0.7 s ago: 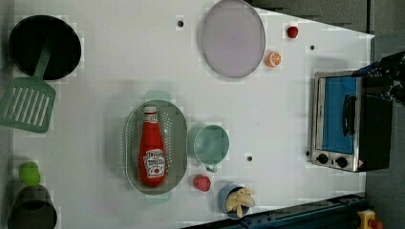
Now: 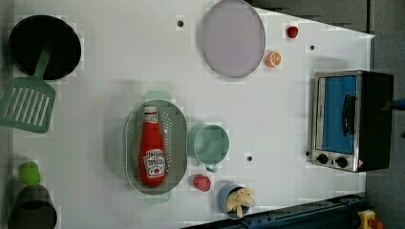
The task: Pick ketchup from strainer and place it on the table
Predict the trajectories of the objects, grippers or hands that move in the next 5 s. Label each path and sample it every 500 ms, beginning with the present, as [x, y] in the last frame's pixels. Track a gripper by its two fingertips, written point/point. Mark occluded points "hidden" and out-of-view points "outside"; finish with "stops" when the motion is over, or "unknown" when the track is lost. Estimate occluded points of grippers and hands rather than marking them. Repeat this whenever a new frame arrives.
red ketchup bottle: [152, 150] [152, 150] [152, 150] [152, 150] [152, 150] [152, 150] [150, 147] [155, 145] [174, 143] [222, 120] [288, 84]
black robot gripper: [382, 108]/[394, 106] [268, 132]/[294, 133] [197, 149]/[221, 151] [155, 161]/[176, 162] [143, 167]/[165, 166] [138, 160]/[160, 160] [137, 153]/[156, 154] [141, 152]/[159, 153] [158, 147]/[176, 150] [208, 121]/[225, 127] [280, 80]/[295, 95]

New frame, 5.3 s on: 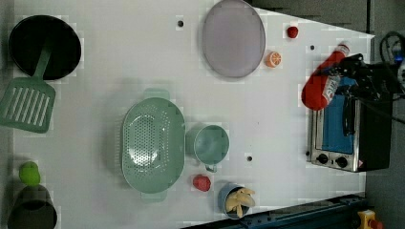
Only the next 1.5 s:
red ketchup bottle: [324, 79] [307, 106] [280, 117] [262, 120]
black robot gripper: [320, 72]/[333, 90] [301, 99]/[316, 116] [275, 110]/[288, 127] [259, 112]/[271, 129]

